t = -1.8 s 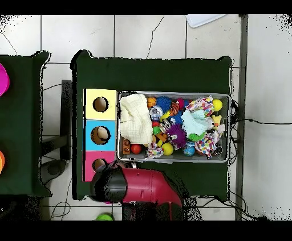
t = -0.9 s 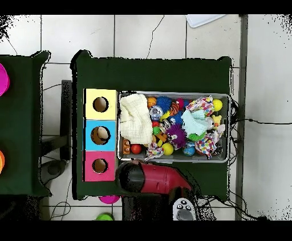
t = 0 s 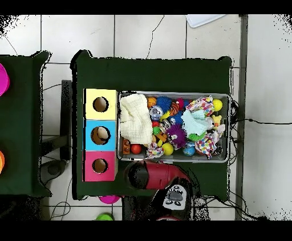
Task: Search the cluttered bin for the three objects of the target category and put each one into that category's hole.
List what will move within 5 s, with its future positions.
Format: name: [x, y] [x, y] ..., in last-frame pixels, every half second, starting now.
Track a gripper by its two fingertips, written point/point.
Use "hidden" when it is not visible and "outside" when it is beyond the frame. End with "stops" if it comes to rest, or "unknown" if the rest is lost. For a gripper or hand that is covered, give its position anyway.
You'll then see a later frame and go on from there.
gripper: [154, 165]/[162, 164] [156, 162]/[164, 162] [157, 162]/[165, 162] [159, 162]/[167, 162] [159, 162]/[167, 161] [158, 162]/[166, 162] [156, 161]/[165, 161] [154, 157]/[163, 156] [151, 150]/[160, 149] [149, 148]/[157, 147] [148, 149]/[157, 148]

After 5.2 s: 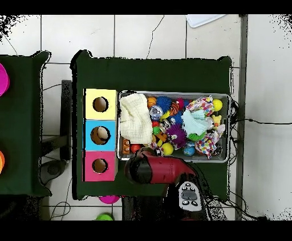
small polka-dot cloth: [155, 151] [155, 151] [157, 150] [160, 148] [162, 141] [159, 131] [150, 126] [130, 122] [105, 115] [99, 107] [102, 101]
gripper: [148, 149]/[156, 148] [148, 151]/[157, 149] [153, 153]/[161, 151] [161, 152]/[161, 152] [162, 143]/[162, 143] [156, 133]/[156, 133] [148, 128]/[148, 128] [127, 127]/[127, 127] [101, 120]/[101, 120] [97, 111]/[97, 111] [102, 105]/[102, 105]

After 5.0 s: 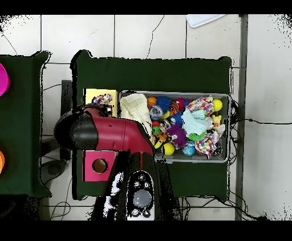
gripper: [102, 105]/[102, 105] [105, 104]/[105, 104] [104, 102]/[104, 102] [100, 102]/[100, 102] [100, 102]/[100, 102] [99, 103]/[106, 104] [99, 103]/[106, 105] [98, 105]/[105, 106] [98, 104]/[106, 106] [100, 99]/[110, 101] [101, 99]/[111, 102]

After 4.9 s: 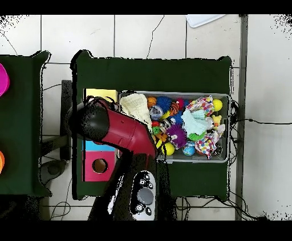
gripper: [101, 99]/[111, 101] [105, 102]/[116, 105] [126, 104]/[136, 107] [147, 107]/[157, 110] [159, 111]/[169, 113] [170, 105]/[179, 107] [182, 97]/[191, 99] [196, 92]/[205, 94] [204, 98]/[212, 100] [198, 102]/[207, 103] [198, 105]/[200, 105]

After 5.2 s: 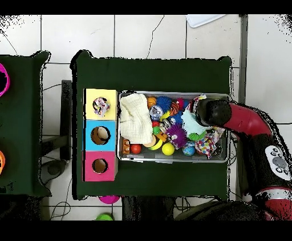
large polka-dot cloth: [199, 105] [199, 106] [199, 106] [199, 106] [198, 106] [198, 105] [197, 105] [186, 104] [171, 102] [150, 105] hidden
gripper: [199, 105]/[199, 105] [199, 107]/[201, 107] [196, 107]/[204, 108] [195, 107]/[204, 107] [194, 104]/[200, 104] [196, 104]/[196, 104] [196, 104]/[196, 104] [185, 104]/[185, 104] [166, 101]/[166, 101] [146, 106]/[146, 106] [130, 111]/[130, 111]

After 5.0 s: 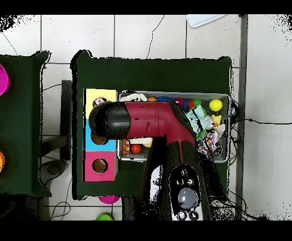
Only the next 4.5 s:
large polka-dot cloth: hidden [112, 115] [102, 119] [102, 119] [99, 117] [92, 114] [88, 114] [89, 113] [95, 111] [102, 107]
gripper: [130, 111]/[130, 111] [110, 115]/[110, 115] [99, 120]/[99, 120] [101, 117]/[101, 117] [99, 114]/[99, 114] [88, 116]/[88, 116] [84, 117]/[84, 117] [88, 114]/[88, 114] [94, 110]/[94, 110] [100, 105]/[100, 105]

